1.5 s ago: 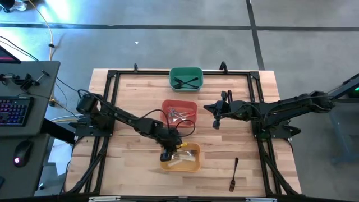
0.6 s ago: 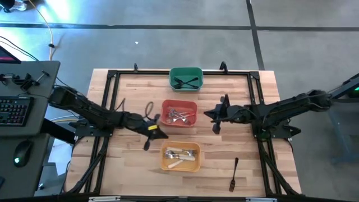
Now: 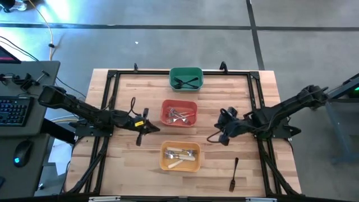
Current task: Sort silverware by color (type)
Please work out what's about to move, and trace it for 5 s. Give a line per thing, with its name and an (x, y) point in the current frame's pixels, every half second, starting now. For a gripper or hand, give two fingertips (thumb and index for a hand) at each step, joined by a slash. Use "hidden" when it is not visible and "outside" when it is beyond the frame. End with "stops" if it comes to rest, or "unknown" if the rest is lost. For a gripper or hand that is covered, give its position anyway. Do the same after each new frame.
black fork: (234, 175) (234, 175) (234, 175) (234, 175) (234, 175) (234, 175) (234, 175) (229, 170) (225, 166) (226, 166) hidden
robot's left gripper: (160, 131)/(160, 131) (155, 128)/(155, 128) (155, 128)/(155, 128) (152, 122)/(152, 122) (146, 116)/(146, 116) (141, 114)/(141, 115) (141, 115)/(141, 115) (139, 104)/(140, 104) stops
robot's right gripper: (214, 126)/(214, 126) (220, 135)/(220, 135) (222, 140)/(222, 140) (226, 144)/(226, 144) (235, 156)/(235, 156) (234, 178)/(239, 177) (233, 177)/(238, 175) (226, 170)/(227, 169) (221, 168)/(223, 167) (222, 169)/(225, 167) (223, 166)/(224, 165)

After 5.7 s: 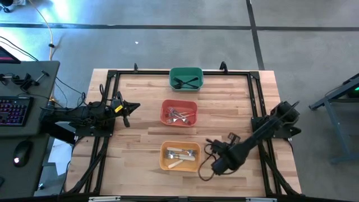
black fork: (221, 146) (206, 114) (188, 83) stops
hand on the right: outside outside outside (206, 200)/(209, 196) (206, 199)/(209, 194) (208, 194)/(209, 189) (202, 195)/(206, 188) outside outside outside outside
robot's right gripper: (223, 149)/(223, 149) (209, 116)/(209, 116) (188, 86)/(188, 86) (189, 78)/(189, 78) (188, 79)/(188, 79) (190, 79)/(190, 79) (188, 79)/(188, 77) (190, 83)/(190, 83) (202, 101)/(202, 101) (213, 105)/(213, 105) (217, 104)/(217, 104)

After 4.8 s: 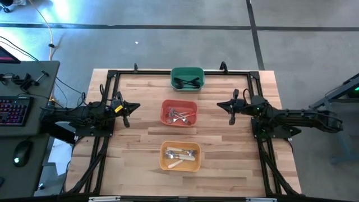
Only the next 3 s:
robot's right gripper: (217, 104)/(217, 104) (218, 103)/(218, 103) (221, 102)/(221, 102) (230, 99)/(230, 99) (231, 94)/(231, 94) stops

